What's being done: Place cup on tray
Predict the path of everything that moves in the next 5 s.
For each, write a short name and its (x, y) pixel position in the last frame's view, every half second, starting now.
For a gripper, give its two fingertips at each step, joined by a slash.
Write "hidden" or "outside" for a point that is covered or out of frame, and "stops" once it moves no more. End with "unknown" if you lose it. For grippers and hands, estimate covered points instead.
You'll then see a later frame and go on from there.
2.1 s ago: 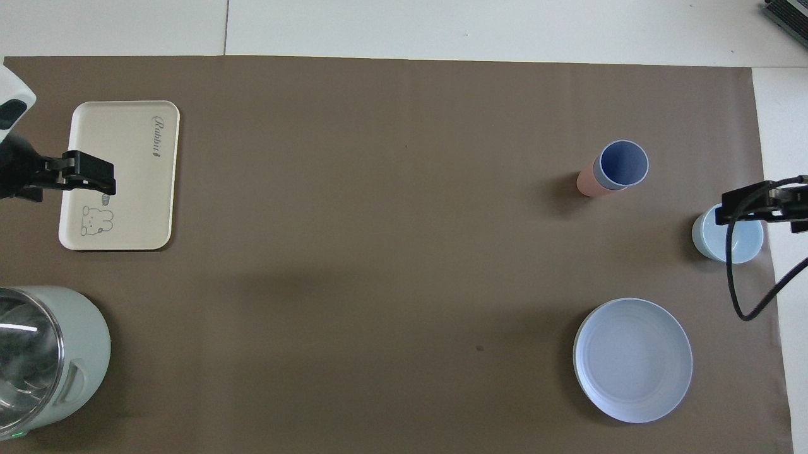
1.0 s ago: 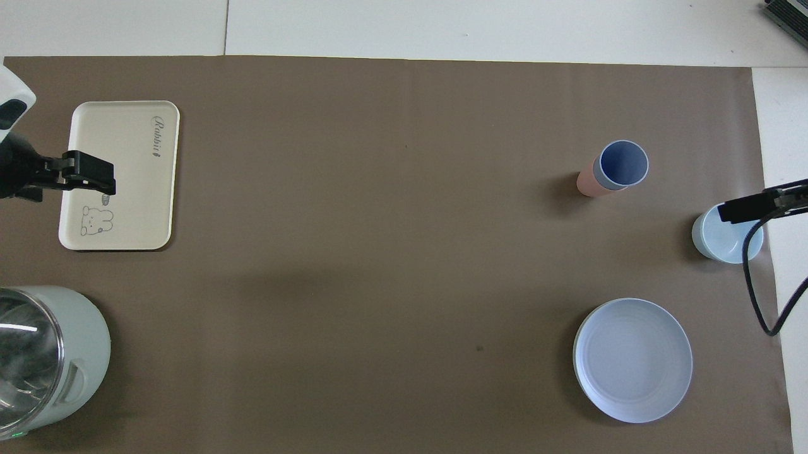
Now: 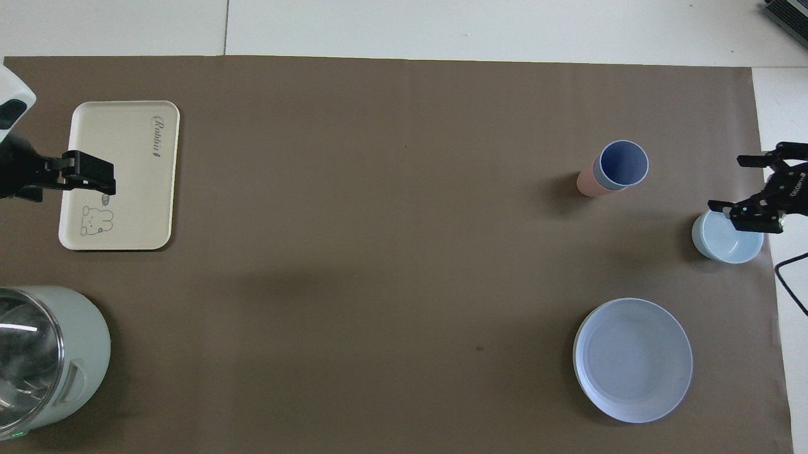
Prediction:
blue cup: (615, 168) (615, 168) (615, 168) (615, 168) (615, 167) (616, 166) (617, 164) (612, 139) (599, 117) (586, 109) (545, 123)
pink cup: (603, 174) (603, 174) (603, 174) (603, 174) (604, 174) (604, 173) (605, 171) (600, 151) (590, 134) (583, 127) (553, 144)
robot's right gripper: (741, 161)/(713, 203) (685, 160)/(661, 197) (647, 169)/(625, 203) (623, 162)/(600, 196) (616, 158)/(592, 191) (611, 156)/(586, 187) (608, 155)/(585, 182) (605, 129)/(578, 152) (602, 120)/(571, 142) (602, 116)/(565, 139) (567, 129)/(525, 154)

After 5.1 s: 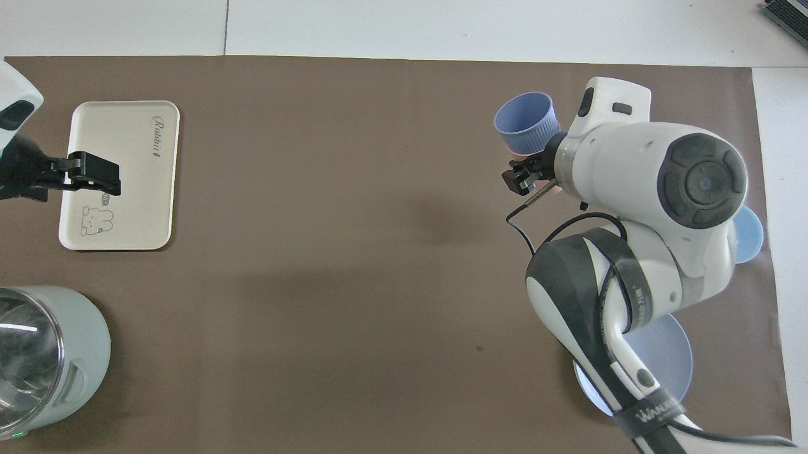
blue cup: (532, 129) (483, 149) (452, 160) (442, 157) (426, 152) (414, 151) (412, 151) (398, 139) (317, 108) (156, 81) (31, 102)
pink cup: (543, 150) (502, 167) (479, 172) (471, 170) (455, 171) (440, 173) (437, 174) (437, 174) (434, 172) (457, 153) (534, 102)
robot's left gripper: (113, 187)/(44, 193) (155, 182)/(92, 190) (243, 127)/(203, 162) (341, 73)/(313, 115) (397, 97)/(367, 134) (391, 132)/(359, 161) (395, 159)/(385, 167) (387, 158)/(384, 160) (319, 111)/(316, 114) (121, 81)/(118, 83) outside
robot's right gripper: (555, 137)/(514, 165) (516, 162)/(473, 188) (487, 172)/(449, 202) (482, 167)/(445, 198) (458, 157)/(421, 188) (447, 155)/(410, 186) (445, 153)/(409, 185) (444, 152)/(408, 184) (444, 151)/(408, 183) (467, 136)/(427, 166) (547, 87)/(505, 114)

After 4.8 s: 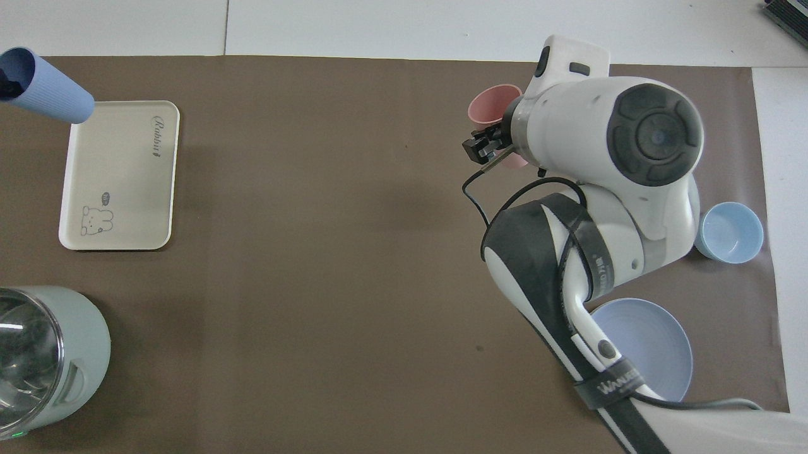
blue cup: (45, 86) (40, 117) (71, 135) (87, 140) stops
pink cup: (504, 122) (568, 98) (614, 107) (609, 125) (608, 136) (604, 139) stops
robot's left gripper: (17, 88)/(14, 90) (10, 117)/(7, 118) (46, 136)/(43, 138) (69, 127)/(43, 136) (46, 121)/outside (103, 139)/(42, 144) (94, 185)/(24, 188) (98, 205)/(30, 209) (98, 209)/(31, 214) (94, 205)/(24, 208) (91, 188)/(22, 192)
robot's right gripper: (521, 107)/(478, 135) (590, 78)/(553, 105) (617, 94)/(588, 120) (609, 109)/(582, 134) (612, 121)/(586, 146) (605, 123)/(580, 148) (605, 127)/(578, 153) (616, 118)/(584, 146) (619, 99)/(578, 124) (617, 97)/(575, 127) (630, 90)/(589, 126)

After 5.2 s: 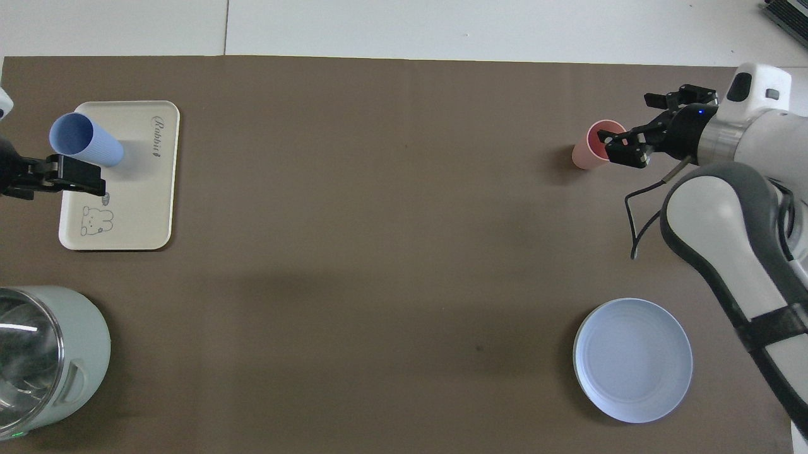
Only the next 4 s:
robot's right gripper: (646, 99)/(602, 133) (724, 168)/(666, 177) (763, 206)/(698, 200) (783, 218)/(716, 209) (792, 223)/(723, 215) (793, 225)/(721, 220) stops

